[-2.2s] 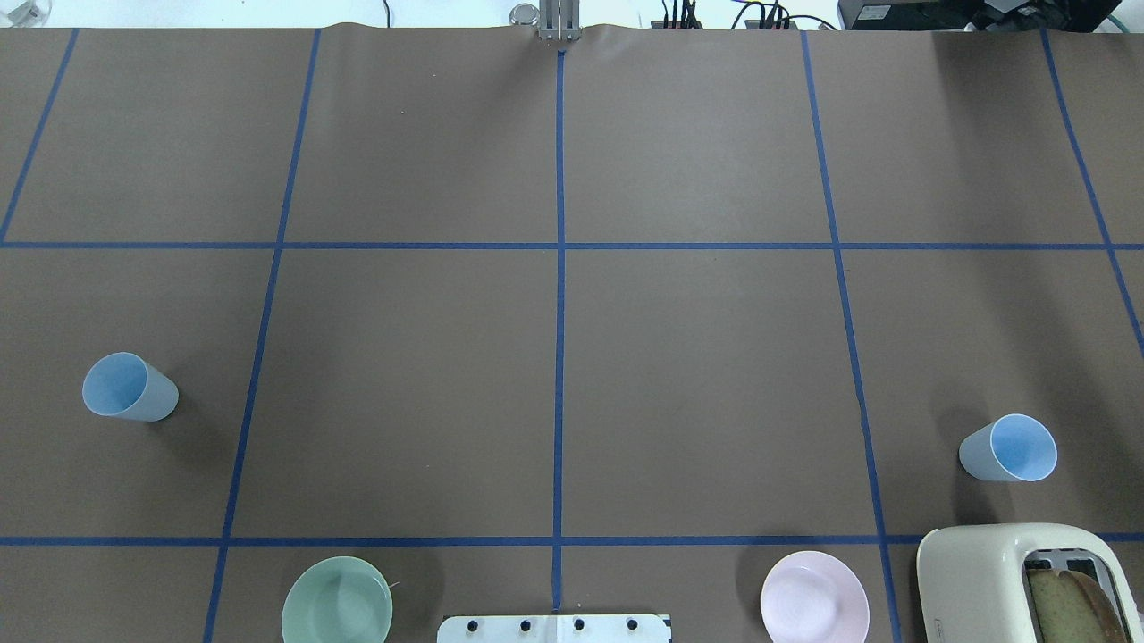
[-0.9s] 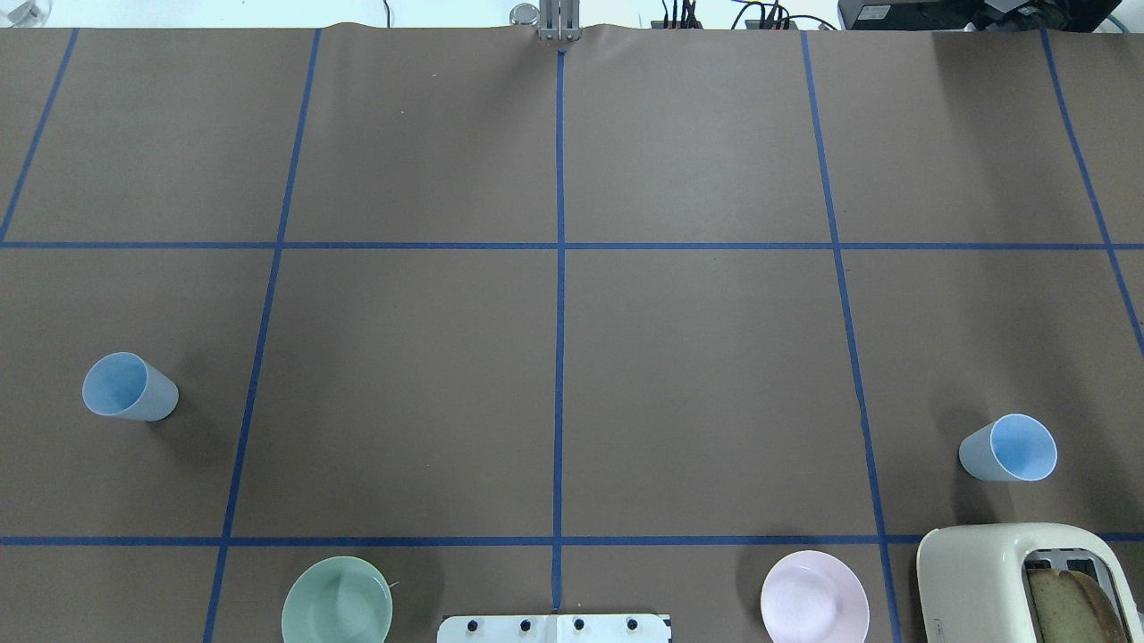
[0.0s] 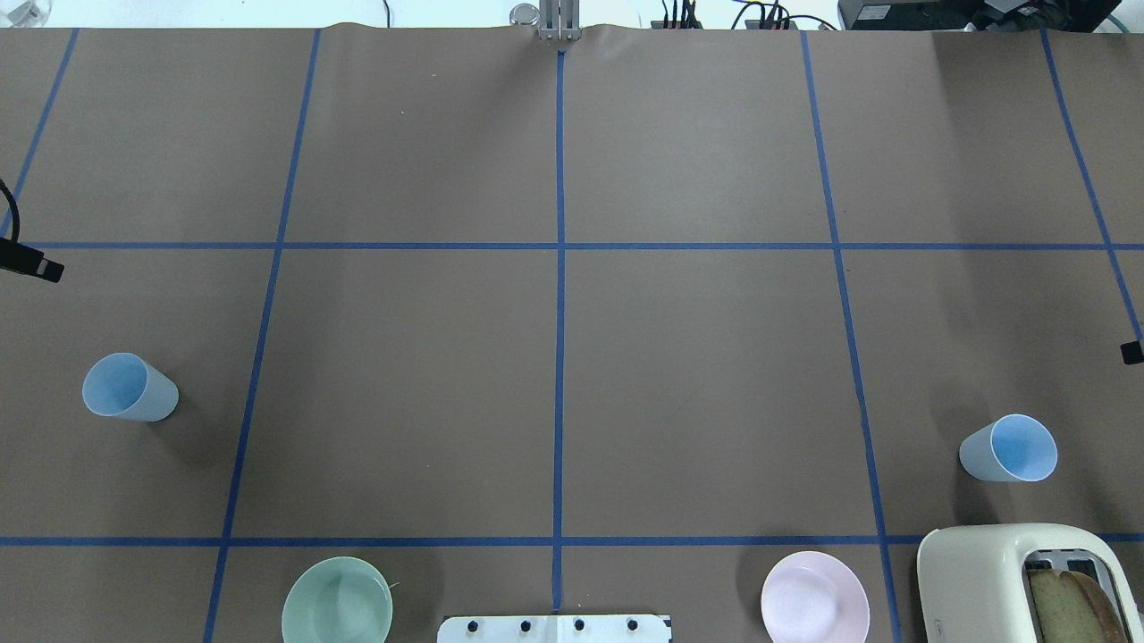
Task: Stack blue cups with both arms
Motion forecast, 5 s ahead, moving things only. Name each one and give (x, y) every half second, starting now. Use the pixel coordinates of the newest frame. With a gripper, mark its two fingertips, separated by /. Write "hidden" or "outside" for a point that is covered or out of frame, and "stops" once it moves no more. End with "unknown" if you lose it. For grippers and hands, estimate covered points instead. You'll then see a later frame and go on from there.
light blue cup: (131, 388) (131, 388) (131, 388) (131, 388) (131, 388) (131, 388) (129, 387) (130, 386) (147, 383) (173, 372) (187, 362)
robot's left gripper: outside/(56, 274) (28, 305)/(82, 317) (39, 341)/(94, 353) (42, 359)/(98, 373) (53, 367)/(109, 382) (63, 372)/(115, 387) (87, 375)/(113, 383) (107, 377)/(109, 377) (122, 382)/(124, 382) (157, 363)/(159, 363) (168, 356)/(170, 356)
robot's right gripper: (1127, 355)/outside (1100, 369)/outside (1098, 372)/outside (1098, 372)/outside (1098, 372)/outside (1097, 371)/outside (1095, 370)/outside (1095, 370)/outside (1093, 369)/outside (1067, 382)/(1134, 380) (1054, 402)/(1119, 394)

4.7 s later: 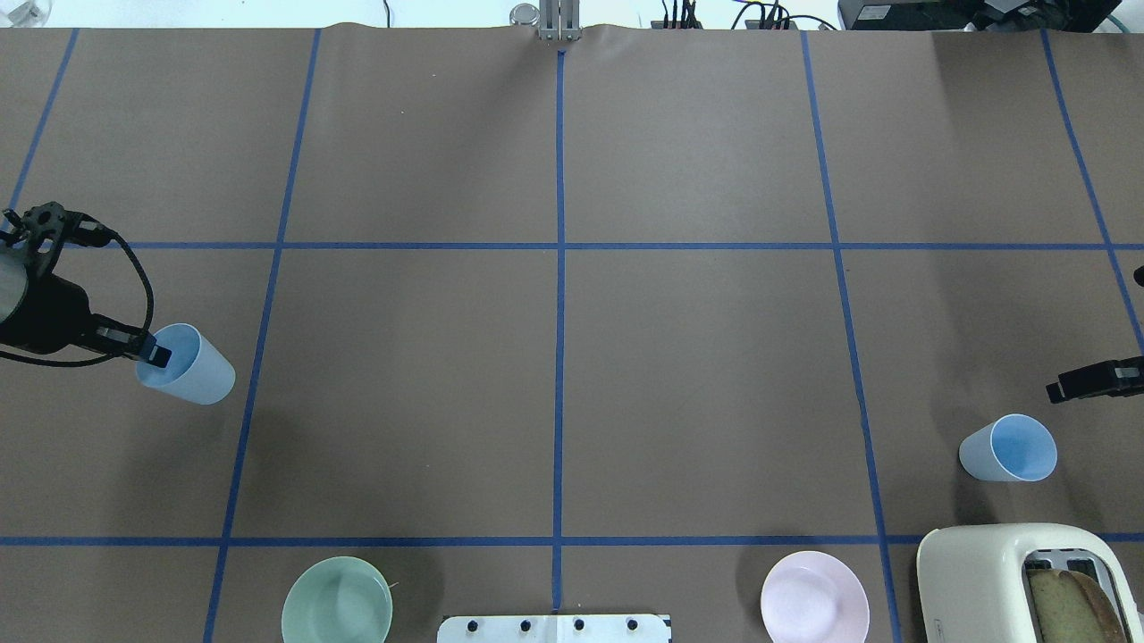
light blue cup: (184, 364) (198, 355) (265, 336) (371, 333) (440, 349) (454, 358) (473, 365) (499, 368) (530, 363) (547, 357) (549, 350)
light blue cup: (1008, 448) (1008, 448) (1008, 448) (1008, 448) (1008, 448) (1008, 448) (1012, 443) (1007, 433) (975, 373) (968, 298) (941, 231)
robot's left gripper: (164, 358)/(166, 359) (172, 353)/(174, 354) (237, 322)/(239, 322) (353, 330)/(355, 330) (417, 351)/(419, 351) (430, 361)/(432, 361) (444, 367)/(446, 366) (474, 370)/(476, 370) (505, 366)/(507, 366) (522, 357)/(524, 357) (523, 351)/(525, 351)
robot's right gripper: (1055, 393)/(1121, 387) (1053, 405)/(1117, 396) (1051, 414)/(1111, 404) (1045, 425)/(1104, 414) (1035, 437)/(1093, 425) (1020, 445)/(1076, 433) (1036, 437)/(1045, 435) (1033, 428)/(1035, 427) (1003, 372)/(1005, 372) (995, 292)/(997, 292) (969, 223)/(971, 223)

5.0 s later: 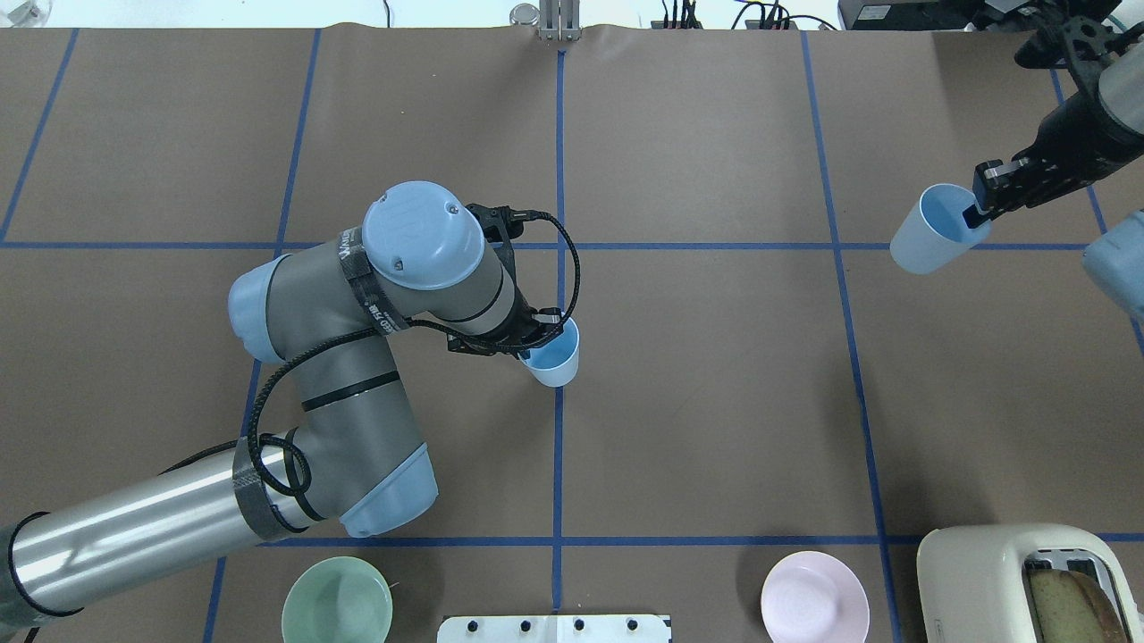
light blue cup: (940, 229) (932, 207) (930, 202) (929, 200) (929, 200) (922, 191) (842, 164) (755, 184) (669, 218) (584, 253) (556, 292)
robot's left gripper: (523, 351)/(525, 351) (526, 354)/(528, 354) (538, 362)/(540, 361) (538, 362)/(540, 362) (531, 361)/(542, 360) (513, 351)/(565, 345) (383, 255)/(453, 245) (179, 163)/(244, 160) (25, 119)/(88, 128) outside/(38, 122) outside/(36, 122)
robot's right gripper: (968, 222)/(971, 222) (958, 199)/(961, 199) (958, 194)/(961, 194) (958, 193)/(961, 192) (958, 191)/(961, 191) (954, 186)/(957, 186) (880, 152)/(883, 152) (761, 159)/(764, 159) (662, 190)/(665, 190) (606, 243)/(609, 243) (589, 285)/(592, 286)

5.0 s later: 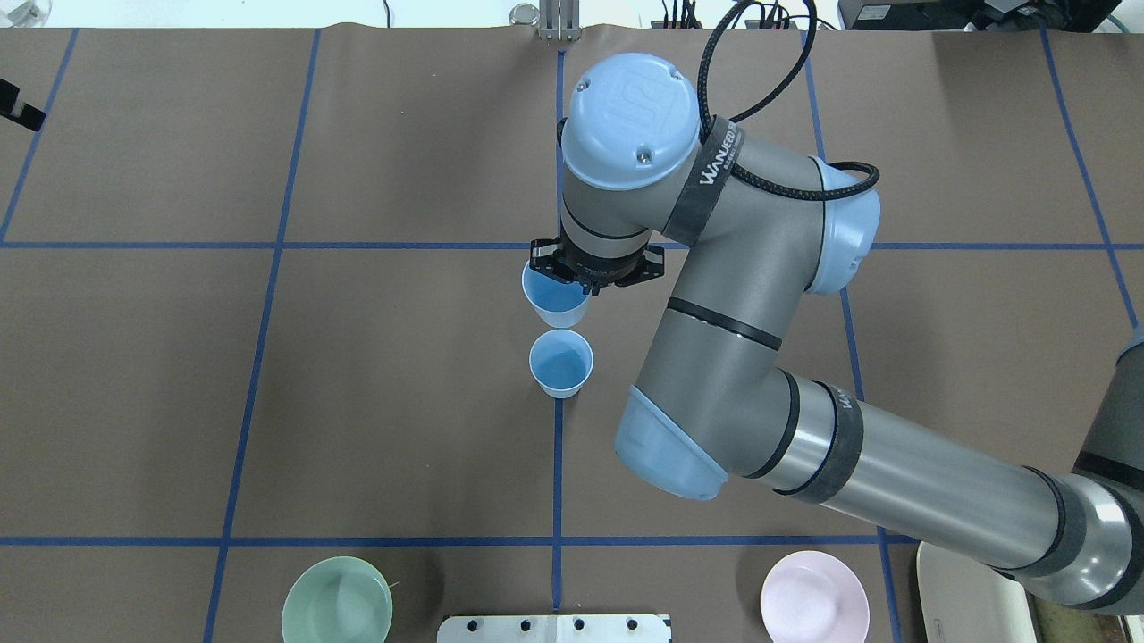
light blue cup: (556, 293) (561, 308) (562, 320) (563, 333) (562, 340) (560, 346) (558, 352) stops
robot's right gripper: (590, 286)/(593, 287) (594, 304)/(597, 305) (587, 317)/(590, 317) (590, 330)/(593, 330) (595, 337)/(598, 337) (591, 346)/(594, 346) (590, 348)/(593, 348) (591, 348)/(593, 348) (588, 346)/(591, 346) (584, 340)/(599, 340) (596, 275)/(669, 278)

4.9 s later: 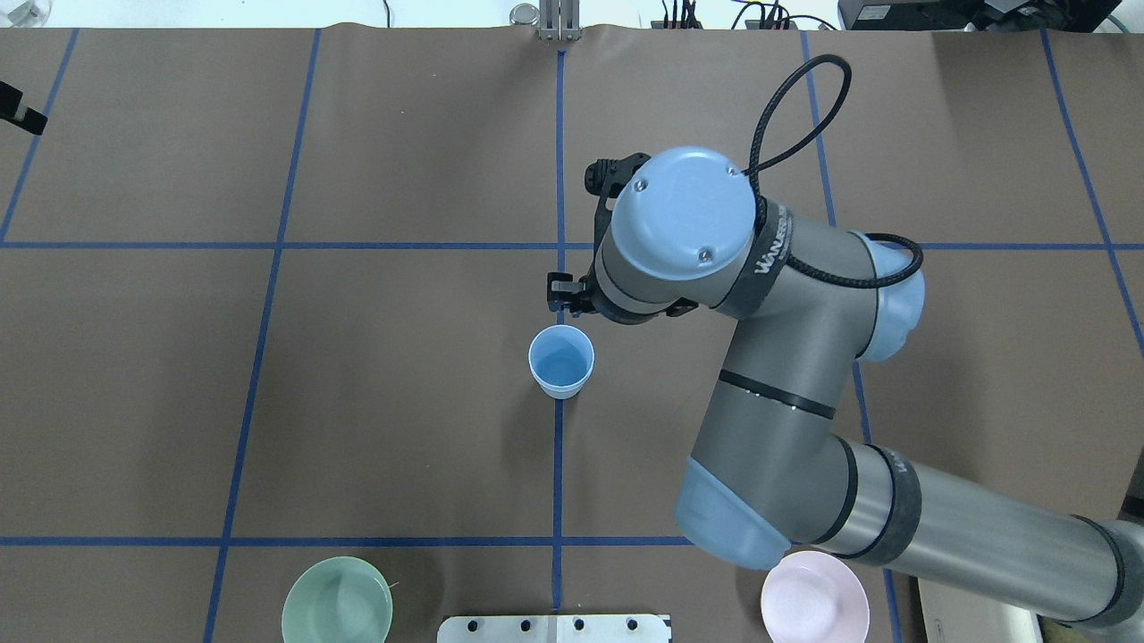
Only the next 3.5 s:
robot's left gripper: outside/(38, 126) outside/(35, 130) outside/(3, 142) outside outside outside outside outside
robot's right gripper: (582, 305)/(640, 307) (708, 176)/(790, 176) (923, 132)/(1002, 120) (1099, 145)/outside outside outside outside outside

